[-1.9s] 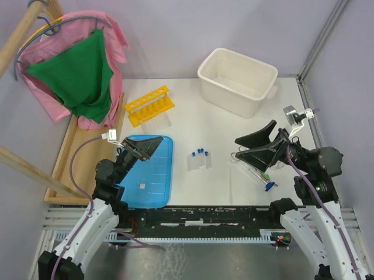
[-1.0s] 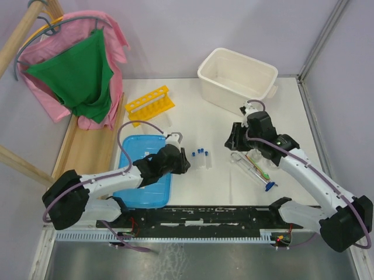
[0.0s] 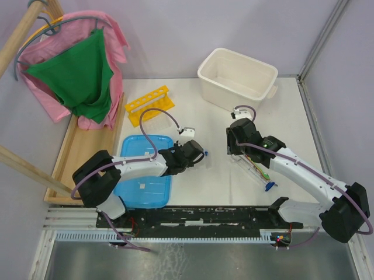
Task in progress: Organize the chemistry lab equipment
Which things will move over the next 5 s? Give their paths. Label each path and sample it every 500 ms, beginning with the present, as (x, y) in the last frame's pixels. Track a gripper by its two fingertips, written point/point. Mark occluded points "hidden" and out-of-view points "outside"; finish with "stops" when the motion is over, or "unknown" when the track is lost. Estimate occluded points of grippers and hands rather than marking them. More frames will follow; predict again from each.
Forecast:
clear glass test tube: hidden hidden hidden hidden hidden hidden (187, 163) (185, 161) (183, 160) (181, 160) (174, 153)
robot's left gripper: (184, 156)/(189, 157) (184, 163)/(189, 164) (184, 165)/(188, 166) (184, 165)/(188, 165) (186, 165)/(186, 165) (182, 166)/(182, 166) (186, 170)/(186, 170) (180, 164)/(180, 164) (180, 164)/(180, 164) (180, 164)/(180, 164) (174, 161)/(176, 162)
robot's right gripper: (228, 147)/(236, 146) (228, 147)/(236, 146) (228, 147)/(236, 146) (226, 148)/(236, 147) (223, 149)/(234, 147) (218, 150)/(228, 148) (197, 156)/(203, 154) (189, 163)/(194, 161) (181, 157)/(185, 154) (180, 159)/(182, 158) (176, 154)/(177, 154)

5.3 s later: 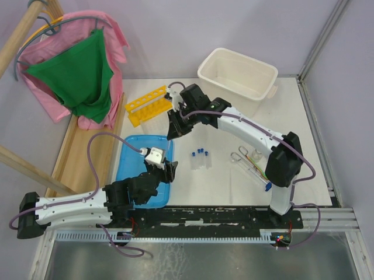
clear glass test tube: (168, 146) (167, 114) (172, 98) (160, 101) (148, 106) (145, 107) (143, 109) stops
robot's left gripper: (166, 157)/(177, 161) (144, 134)/(159, 132) (130, 125)/(142, 118) (118, 125)/(129, 116) (108, 125)/(118, 114) (109, 125)/(119, 114) (111, 125)/(120, 115) (113, 126)/(122, 115) (115, 125)/(124, 115) (116, 125)/(125, 115) (124, 124)/(133, 116)
robot's right gripper: (169, 138)/(170, 138) (167, 106)/(168, 105) (173, 88)/(174, 88) (161, 99)/(162, 98) (148, 100)/(148, 99) (145, 105)/(146, 105) (141, 104)/(142, 103) (142, 106)/(142, 105) (142, 107)/(145, 102) (142, 106)/(144, 102) (164, 112)/(167, 108)

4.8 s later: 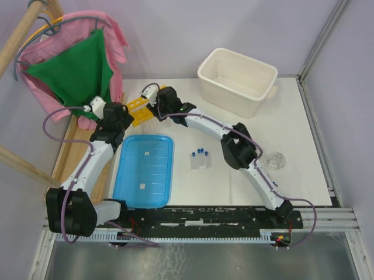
robot's left gripper: (119, 125)/(128, 115) (143, 129)/(153, 123) (143, 138)/(153, 133) (149, 141)/(159, 137) (149, 144)/(159, 141) (150, 146)/(160, 142) (150, 148)/(160, 145) (150, 149)/(160, 145) (153, 150)/(163, 146) (154, 151)/(164, 148) (155, 152)/(165, 149)
robot's right gripper: (154, 114)/(156, 110) (198, 100)/(202, 98) (216, 151)/(218, 150) (210, 156)/(213, 155) (210, 158)/(213, 157) (210, 160)/(213, 159) (210, 162)/(213, 161) (213, 159)/(214, 159) (210, 166)/(211, 165) (214, 180)/(215, 179) (213, 171)/(214, 171)

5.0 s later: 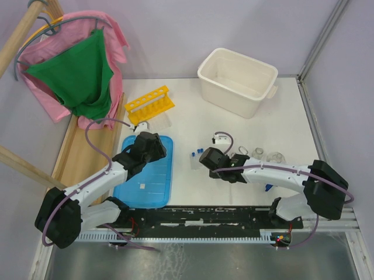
robot's left gripper: (155, 152)/(165, 149) (154, 153)/(164, 150) (154, 154)/(164, 151) (154, 154)/(164, 151) (154, 155)/(164, 152) (155, 156)/(165, 154) (157, 158)/(166, 156) (185, 174)/(186, 174) (203, 183)/(203, 183) (210, 184)/(210, 184) (211, 186)/(212, 187)
robot's right gripper: (213, 171)/(214, 171) (218, 170)/(219, 170) (210, 168)/(211, 168) (207, 170)/(208, 170) (207, 174)/(212, 178) (217, 159)/(227, 162) (229, 161)/(235, 159) (214, 170)/(215, 169) (215, 163)/(215, 163) stops

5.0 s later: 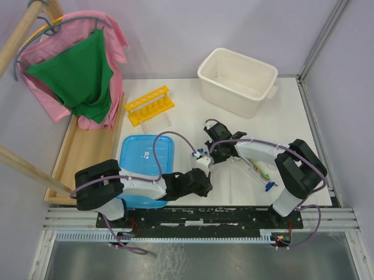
clear glass test tube: (210, 174) (212, 174) (214, 174) (216, 174) (214, 174) (210, 174) (207, 173) (204, 172) (202, 171) stops
robot's left gripper: (211, 187)/(212, 187) (212, 187)/(212, 187) (207, 181)/(208, 182) (209, 177)/(210, 178) (199, 171)/(205, 173) (180, 169)/(187, 171) (175, 170)/(183, 172) (180, 168)/(189, 169) (191, 163)/(199, 165) (195, 167)/(201, 168) (197, 166)/(202, 167)
robot's right gripper: (212, 163)/(212, 163) (214, 167)/(214, 167) (220, 173)/(220, 173) (220, 178)/(221, 178) (220, 176)/(225, 174) (214, 185)/(218, 182) (213, 179)/(214, 179) (207, 177)/(207, 176) (200, 178)/(200, 177) (201, 173)/(201, 173) (203, 173)/(203, 173)

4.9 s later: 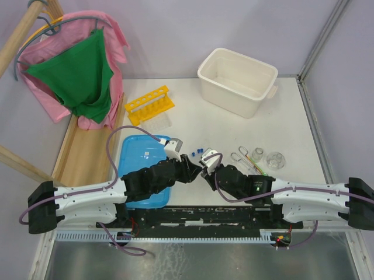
clear glass test tube: (201, 170) (203, 170) (202, 169) (187, 157) (164, 126) hidden hidden hidden hidden hidden hidden
robot's left gripper: (196, 166)/(202, 167) (198, 166)/(204, 167) (200, 165)/(202, 166) (189, 156)/(189, 156) (153, 116)/(154, 116) (150, 105)/(150, 105) (143, 93)/(144, 93) (145, 94)/(145, 94) stops
robot's right gripper: (202, 173)/(203, 173) (203, 173)/(204, 173) (203, 174)/(203, 174) (201, 177)/(207, 171) (210, 175)/(216, 171) (214, 155)/(221, 152) (210, 146)/(217, 143) (209, 144)/(215, 141) stops

